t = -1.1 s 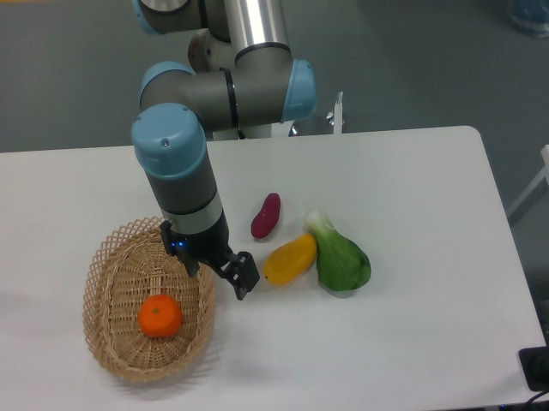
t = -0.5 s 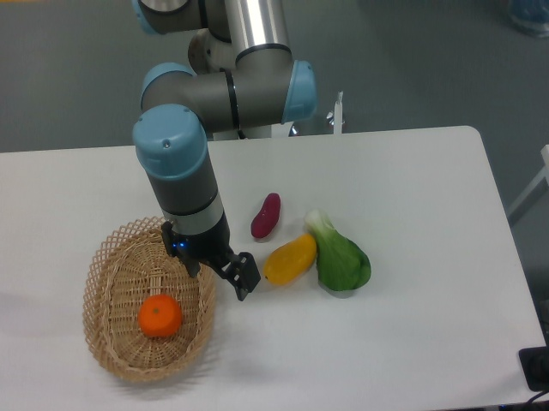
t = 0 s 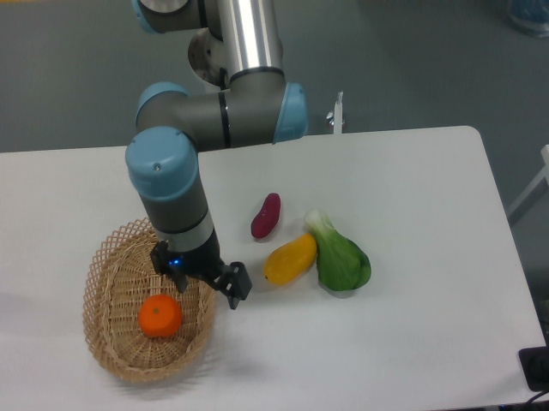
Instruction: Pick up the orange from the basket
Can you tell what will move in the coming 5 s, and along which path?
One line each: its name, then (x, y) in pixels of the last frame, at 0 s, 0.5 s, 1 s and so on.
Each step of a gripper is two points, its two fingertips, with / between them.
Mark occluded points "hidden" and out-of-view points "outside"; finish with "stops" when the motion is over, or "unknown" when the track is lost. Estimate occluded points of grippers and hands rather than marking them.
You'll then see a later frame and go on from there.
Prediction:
orange: (160, 316) (160, 316) (160, 316) (159, 316) (159, 316) (159, 316) (159, 316) (164, 319) (209, 319) (292, 298) (317, 293)
gripper: (234, 305)/(186, 291) (197, 312)/(149, 299) (185, 314)/(138, 300) (180, 317)/(134, 303) (182, 322)/(136, 308) (180, 323)/(136, 310) (177, 323)/(141, 312) (172, 323)/(142, 313) (226, 326)/(192, 313) (318, 300)/(286, 285) (332, 299)/(300, 283)

